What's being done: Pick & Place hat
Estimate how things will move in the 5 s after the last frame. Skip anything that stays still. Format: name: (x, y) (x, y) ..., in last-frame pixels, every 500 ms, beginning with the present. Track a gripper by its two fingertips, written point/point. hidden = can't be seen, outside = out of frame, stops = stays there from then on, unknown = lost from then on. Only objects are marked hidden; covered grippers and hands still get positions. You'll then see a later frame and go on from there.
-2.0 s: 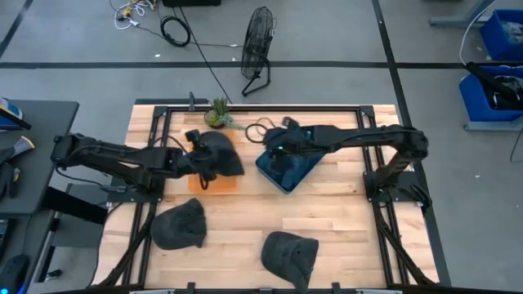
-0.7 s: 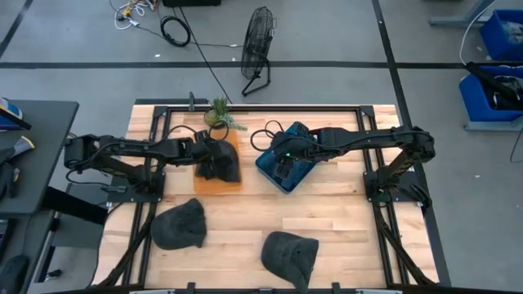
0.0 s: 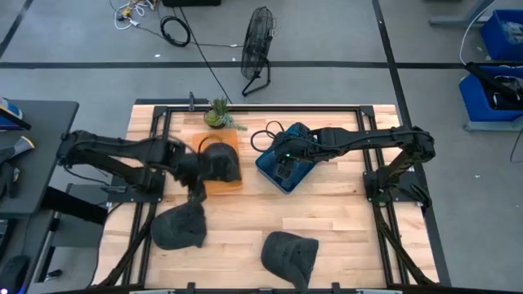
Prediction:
dark grey baseball cap: (179, 225) (179, 225) (179, 225) (180, 225) (182, 224) (190, 217) (206, 176) (214, 158) (216, 157) (219, 156) (223, 155)
robot's left gripper: (202, 186)/(204, 193) (179, 210)/(185, 215) (173, 217)/(180, 220) (168, 212)/(175, 214) (180, 213)/(180, 213) (193, 199)/(193, 199) (212, 161)/(212, 161) (221, 153)/(221, 153) (229, 151)/(229, 151) (226, 145)/(226, 145) (239, 147)/(239, 147)
robot's right gripper: (277, 154)/(281, 145) (276, 154)/(281, 145) (271, 154)/(275, 145) (268, 156)/(271, 147) (267, 156)/(271, 147) (267, 156)/(270, 147) (269, 157)/(273, 148) (288, 167)/(292, 159) (285, 166)/(289, 157) stops

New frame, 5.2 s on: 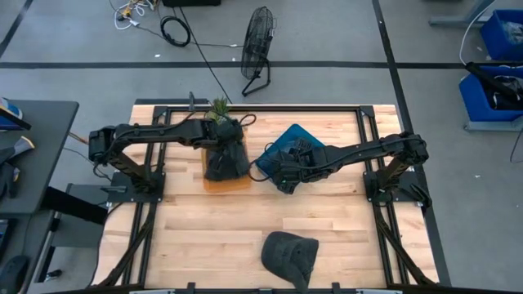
black baseball cap: (226, 161) (224, 160) (221, 160) (219, 161) (218, 161) (214, 161) (210, 162) (205, 162) (211, 163) stops
dark grey baseball cap: (224, 155) (220, 157) (218, 158) (219, 160) (219, 162) (213, 165) (207, 166) (204, 166) (212, 168) stops
orange tray: (226, 161) (223, 160) (221, 159) (219, 159) (217, 160) (214, 161) (210, 163) (205, 163) (210, 165) stops
robot's left gripper: (234, 150)/(234, 150) (226, 158)/(226, 158) (236, 151)/(235, 152) (230, 155)/(230, 155) (227, 155)/(227, 155) (219, 157)/(219, 158) (211, 159)/(211, 159) (217, 160)/(217, 160) (224, 163)/(224, 164) (220, 152)/(220, 158) (215, 149)/(214, 155)
robot's right gripper: (283, 166)/(287, 157) (284, 166)/(288, 157) (283, 166)/(286, 157) (283, 166)/(287, 157) (283, 166)/(287, 157) (283, 166)/(287, 157) (283, 166)/(287, 157) (283, 166)/(287, 157) (283, 166)/(286, 157) (283, 166)/(286, 157) (287, 176)/(289, 167)

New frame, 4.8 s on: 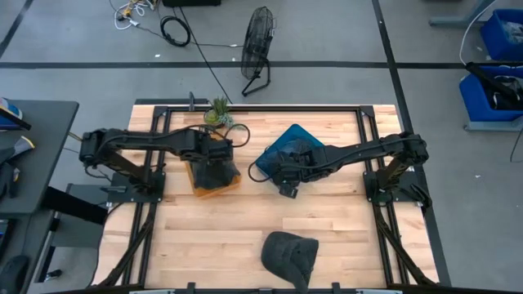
dark grey baseball cap: (290, 258) (290, 258) (290, 258) (287, 258) (274, 244) (245, 186) (243, 154) (244, 144) (245, 141) (243, 140) (236, 141)
robot's left gripper: (213, 148)/(213, 154) (216, 155)/(216, 161) (218, 161)/(218, 167) (216, 162)/(217, 168) (216, 158)/(216, 164) (205, 131)/(208, 137) (199, 133)/(204, 138) (232, 142)/(235, 150) (241, 131)/(246, 142) (239, 132)/(240, 135) (239, 134)/(239, 134)
robot's right gripper: (285, 173)/(287, 163) (289, 195)/(290, 185) (295, 245)/(292, 235) (298, 246)/(296, 237) (283, 237)/(283, 236) (259, 184)/(259, 183) (261, 147)/(261, 147) (262, 143)/(262, 142) (263, 137)/(263, 137) (262, 138)/(262, 138) (262, 137)/(264, 133)

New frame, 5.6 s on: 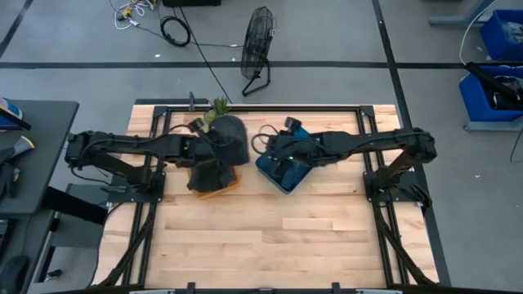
dark grey baseball cap: (227, 141) (215, 160) (210, 168) stops
robot's left gripper: (220, 136)/(220, 136) (198, 157)/(198, 157) (195, 162)/(197, 165) (194, 154)/(198, 160) (171, 136)/(175, 142) (179, 139)/(181, 145) (183, 150)/(184, 156) (191, 153)/(192, 160) (197, 158)/(199, 164) (202, 162)/(203, 168) (202, 163)/(203, 170)
robot's right gripper: (267, 145)/(270, 137) (287, 153)/(291, 146) (291, 157)/(294, 150) (299, 157)/(302, 149) (332, 150)/(336, 143) (319, 166)/(320, 157) (327, 174)/(326, 166) (325, 177)/(324, 169) (324, 179)/(324, 171) (324, 181)/(323, 174) (323, 184)/(322, 176)

